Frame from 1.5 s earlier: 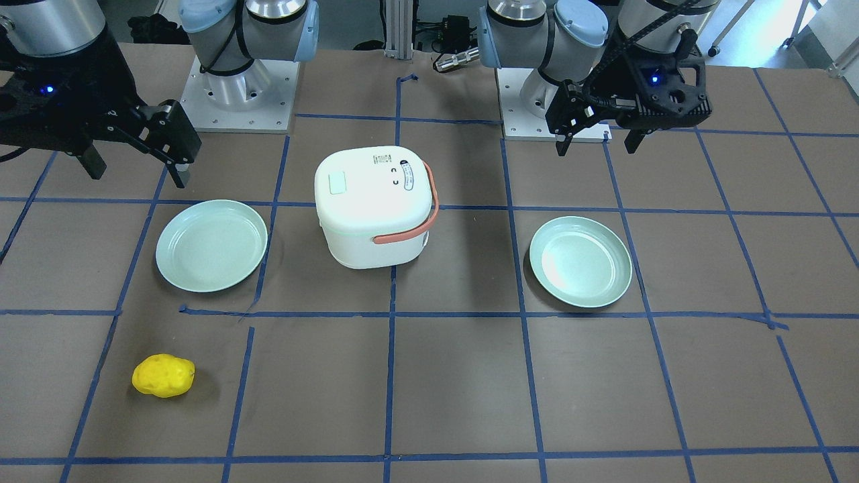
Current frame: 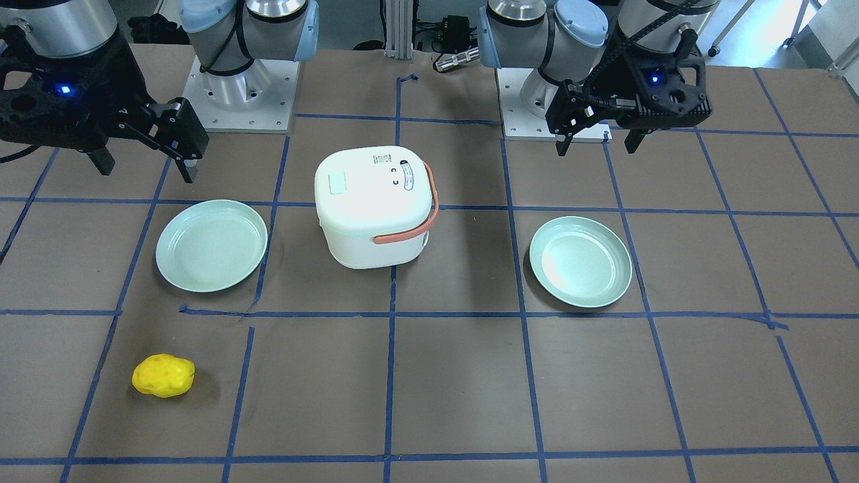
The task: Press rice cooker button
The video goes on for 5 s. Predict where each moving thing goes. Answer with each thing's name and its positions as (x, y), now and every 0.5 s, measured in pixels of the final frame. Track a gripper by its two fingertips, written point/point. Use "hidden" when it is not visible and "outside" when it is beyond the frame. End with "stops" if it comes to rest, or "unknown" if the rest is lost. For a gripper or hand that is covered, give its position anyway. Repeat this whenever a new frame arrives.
white rice cooker lid: (373, 181) (373, 181) (373, 181) (373, 181) (375, 176) (378, 170) (383, 163) (408, 149) (421, 142) stops
robot's right gripper: (189, 177)/(112, 169) (235, 165)/(175, 160) (295, 168)/(288, 168) (327, 175)/(327, 175) (334, 179)/(334, 179) (329, 183)/(329, 183) (297, 172)/(254, 171) (213, 165)/(139, 158) (182, 165)/(105, 155) (189, 171)/(114, 162) (196, 181)/(121, 174)

